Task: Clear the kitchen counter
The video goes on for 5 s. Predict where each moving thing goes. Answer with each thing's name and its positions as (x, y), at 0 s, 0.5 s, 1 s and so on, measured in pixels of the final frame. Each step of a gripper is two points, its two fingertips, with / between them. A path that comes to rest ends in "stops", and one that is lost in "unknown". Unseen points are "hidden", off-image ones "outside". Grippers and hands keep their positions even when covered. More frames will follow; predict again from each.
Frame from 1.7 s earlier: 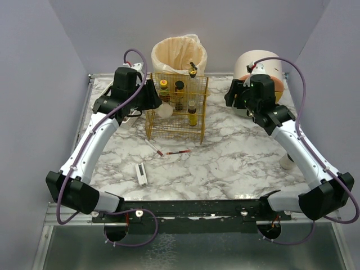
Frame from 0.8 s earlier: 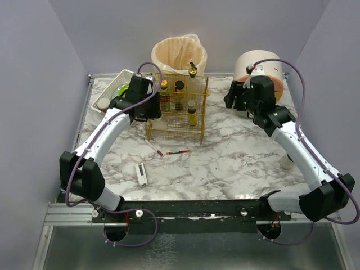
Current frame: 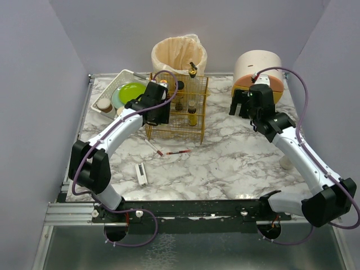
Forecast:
spice jar with black lid: (290, 159) (290, 159) (290, 159) (290, 159) (290, 159) (290, 159) (290, 159) (290, 159) (284, 147) (275, 129) (256, 110)
robot's left gripper: (158, 119)/(168, 120) (153, 117)/(171, 119) (150, 114)/(170, 116) (151, 108)/(171, 110) (151, 109)/(171, 110) (151, 109)/(171, 110) (151, 109)/(171, 110) (151, 109)/(171, 110) (151, 107)/(171, 109) (144, 101)/(165, 101) (135, 97)/(156, 96)
robot's right gripper: (233, 105)/(253, 107) (260, 100)/(280, 108) (297, 117)/(314, 131) (292, 131)/(307, 147) (295, 136)/(309, 153) (295, 142)/(308, 158) (291, 147)/(304, 162) (292, 148)/(301, 159) (287, 140)/(297, 150) (277, 121)/(289, 129) (257, 105)/(270, 110)

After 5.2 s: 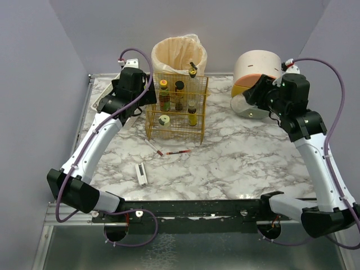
spice jar with black lid: (244, 101) (190, 105) (176, 103) (174, 101) (174, 105) (173, 111) stops
robot's left gripper: (129, 98)/(151, 95) (122, 105)/(143, 100) (121, 110)/(142, 104) (121, 110)/(142, 104) (122, 111)/(143, 106) (122, 112)/(143, 107) (122, 112)/(143, 107) (122, 112)/(143, 107) (122, 112)/(142, 107) (117, 107)/(139, 102) (115, 106)/(136, 100)
robot's right gripper: (246, 92)/(259, 96) (190, 95)/(203, 93) (172, 95)/(186, 92) (169, 93)/(182, 90) (169, 97)/(182, 93) (166, 104)/(179, 100) (165, 107)/(178, 103) (165, 107)/(178, 103) (162, 100)/(176, 96) (183, 95)/(198, 85) (221, 116)/(235, 111)

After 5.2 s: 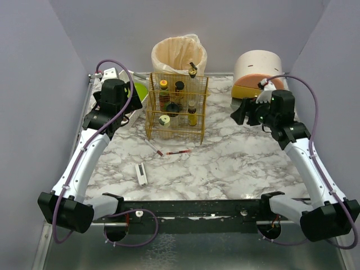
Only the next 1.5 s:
robot's right gripper: (232, 114)/(246, 113) (251, 108)/(267, 111) (257, 105)/(277, 109) (257, 102)/(277, 107)

